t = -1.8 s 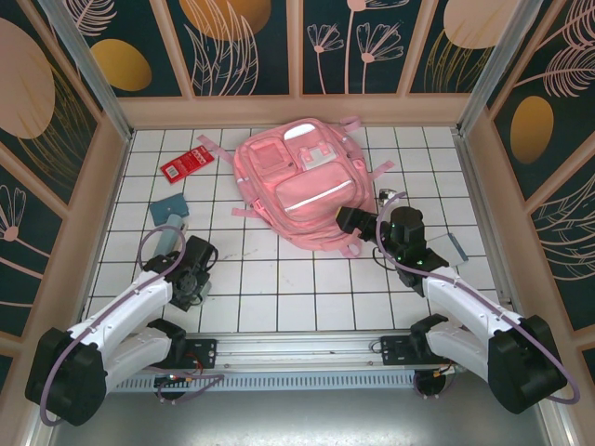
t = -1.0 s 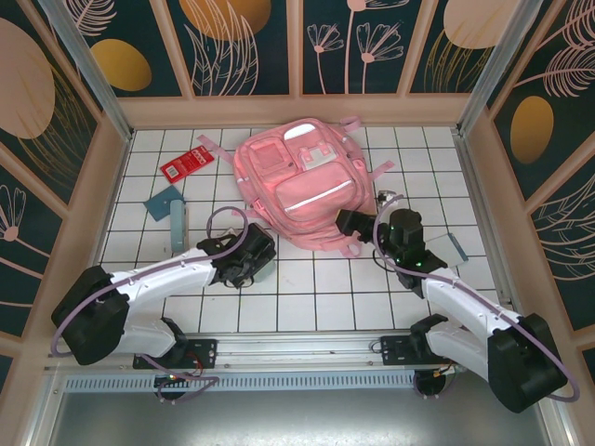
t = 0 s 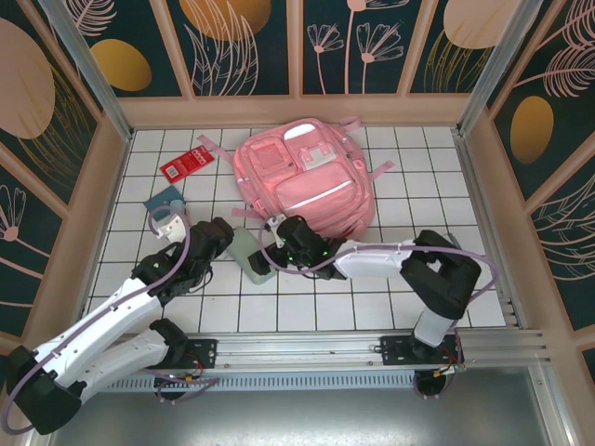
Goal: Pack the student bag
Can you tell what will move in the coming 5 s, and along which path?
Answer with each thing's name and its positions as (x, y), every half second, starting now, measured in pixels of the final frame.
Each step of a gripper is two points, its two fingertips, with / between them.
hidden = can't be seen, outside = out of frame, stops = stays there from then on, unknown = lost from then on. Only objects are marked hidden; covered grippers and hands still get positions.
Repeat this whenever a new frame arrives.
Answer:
pink backpack: (304, 184) (304, 184) (304, 184) (304, 184) (304, 184) (304, 184) (304, 185) (305, 187) (311, 190) stops
mint green pencil case: (250, 256) (255, 245) (260, 234) (311, 207) (380, 208) (392, 212) (380, 214) (368, 215) (351, 206) (343, 198) (344, 199)
robot's left gripper: (194, 250)/(220, 227) (185, 254)/(211, 230) (187, 252)/(214, 231) (225, 230)/(251, 221) (292, 213)/(312, 216) (328, 222)/(343, 231) (332, 225)/(332, 226) (328, 178)/(329, 178) (339, 162)/(340, 162) (340, 162)/(341, 163) (342, 169)/(343, 169)
robot's right gripper: (253, 257)/(279, 242) (243, 273)/(266, 254) (255, 264)/(268, 253) (306, 225)/(323, 220) (369, 220)/(386, 225) (381, 222)/(397, 229) (379, 225)/(395, 231) (361, 223)/(376, 227) (339, 211)/(352, 218) (330, 189)/(350, 208) (333, 192)/(355, 210)

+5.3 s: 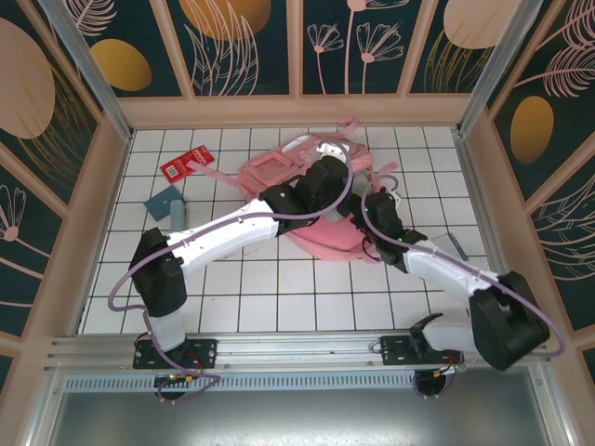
mint green pencil case: (346, 200) (344, 200) (336, 205) (336, 206) (335, 207) stops
white calculator: (438, 255) (438, 255) (438, 255) (438, 255) (426, 248) (416, 242) (410, 241) (409, 236) (411, 237) (412, 237) (406, 234)
robot's left gripper: (339, 173)/(340, 173) (335, 182)/(336, 182) (320, 197)/(321, 197) (320, 201)/(321, 202) (318, 204)/(318, 205) (318, 206)/(319, 206) (316, 206)/(317, 206) stops
robot's right gripper: (346, 201)/(370, 218) (403, 204)/(425, 227) (426, 214)/(446, 240) (455, 228)/(469, 259) (447, 236)/(460, 266) (410, 218)/(432, 240) (396, 220)/(424, 236) (393, 228)/(421, 243) (407, 227)/(432, 248) (406, 230)/(427, 254) (394, 222)/(418, 241)

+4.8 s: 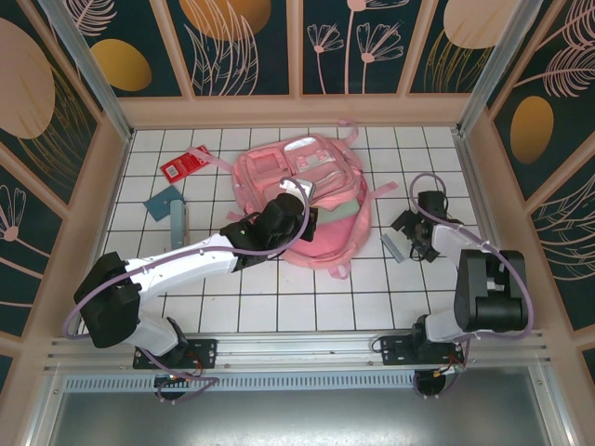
white calculator: (412, 237) (397, 230) (395, 228) (395, 228) (395, 228) (394, 227) (392, 226) (391, 224) (404, 225) (385, 223) (346, 203)
robot's left gripper: (312, 208)/(313, 208) (313, 208)/(313, 208) (313, 209)/(314, 209) (313, 209)/(314, 209) (313, 209)/(314, 209) (313, 209)/(314, 209) (315, 201)/(315, 202) (325, 168)/(326, 168) (327, 164)/(328, 164) stops
robot's right gripper: (401, 226)/(424, 248) (387, 221)/(413, 238) (382, 221)/(409, 237) (386, 214)/(411, 233) (384, 216)/(408, 235) (383, 219)/(407, 235) (383, 219)/(406, 234) (385, 209)/(409, 224) (399, 212)/(425, 229) (381, 206)/(409, 220) (332, 195)/(356, 209)

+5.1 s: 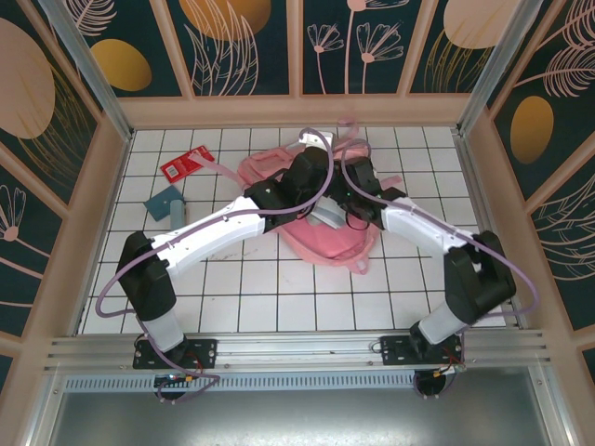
white calculator: (338, 199) (331, 189) (326, 189) hidden hidden hidden hidden hidden hidden hidden hidden
robot's left gripper: (331, 161)/(332, 162) (329, 160)/(330, 160) (330, 160)/(330, 160) (328, 159)/(329, 159) (327, 163)/(327, 163) (309, 185)/(325, 187) (250, 193)/(279, 189) (188, 218)/(215, 207) (161, 233)/(184, 218) (166, 236)/(183, 225) (173, 235)/(182, 229)
robot's right gripper: (326, 186)/(350, 201) (324, 177)/(349, 194) (331, 197)/(335, 200) (317, 192)/(320, 194) (320, 197)/(326, 199) (338, 207)/(349, 209) (331, 214)/(344, 215) (326, 211)/(341, 212) stops

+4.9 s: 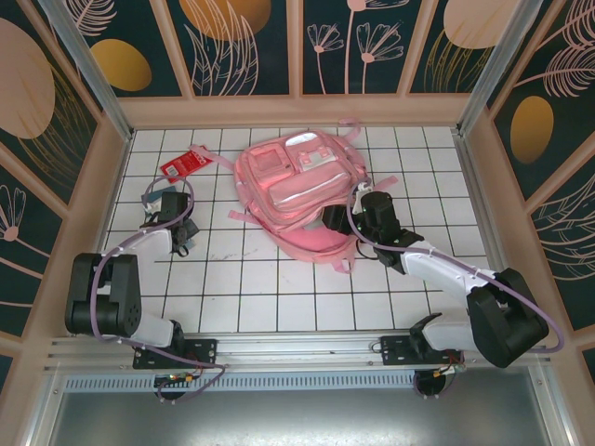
light blue stapler: (181, 227) (195, 227) (205, 229) (214, 228) (239, 230) (275, 237) (286, 240) (301, 238) (282, 221) (283, 216) (284, 210)
robot's left gripper: (173, 234)/(182, 228) (187, 232)/(197, 226) (200, 232)/(209, 226) (206, 232)/(215, 227) (231, 235)/(242, 233) (266, 243)/(277, 246) (279, 245)/(289, 248) (295, 241)/(305, 243) (279, 221)/(290, 220) (275, 215)/(285, 210) (274, 212)/(286, 206)
robot's right gripper: (325, 210)/(340, 211) (324, 207)/(343, 209) (324, 223)/(344, 227) (324, 226)/(332, 229) (321, 193)/(322, 193) (320, 170)/(321, 171) (320, 170)/(321, 171) (320, 171)/(321, 171) (321, 173)/(322, 174) stops

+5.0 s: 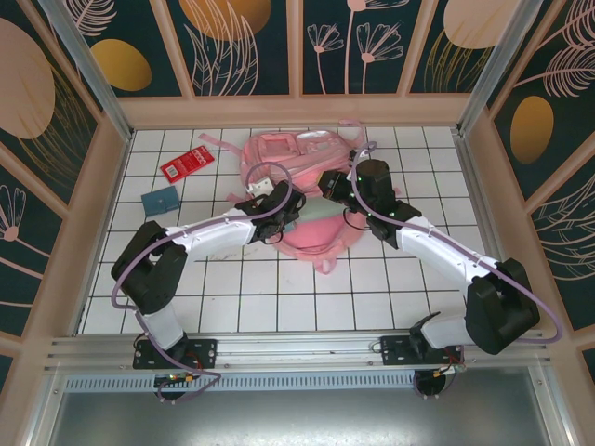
mint green pencil case: (321, 208) (322, 208) (322, 210) (327, 216) stops
light blue stapler: (284, 210) (284, 216) (284, 217) (288, 227) stops
dark teal wallet: (160, 201) (160, 201) (160, 201) (160, 201) (160, 201) (160, 201) (167, 208) (181, 222) (198, 238) (202, 242) (209, 242)
robot's left gripper: (274, 212)/(286, 206) (263, 214)/(285, 205) (224, 215)/(255, 201) (189, 202)/(216, 182) (156, 195)/(177, 172) (140, 187)/(157, 163) (151, 189)/(169, 167) (183, 210)/(201, 187) (172, 228)/(191, 202) (175, 245)/(195, 220) (192, 248)/(211, 225)
robot's right gripper: (320, 177)/(321, 177) (321, 175)/(322, 176) (322, 184)/(323, 184) (326, 197)/(327, 197) stops

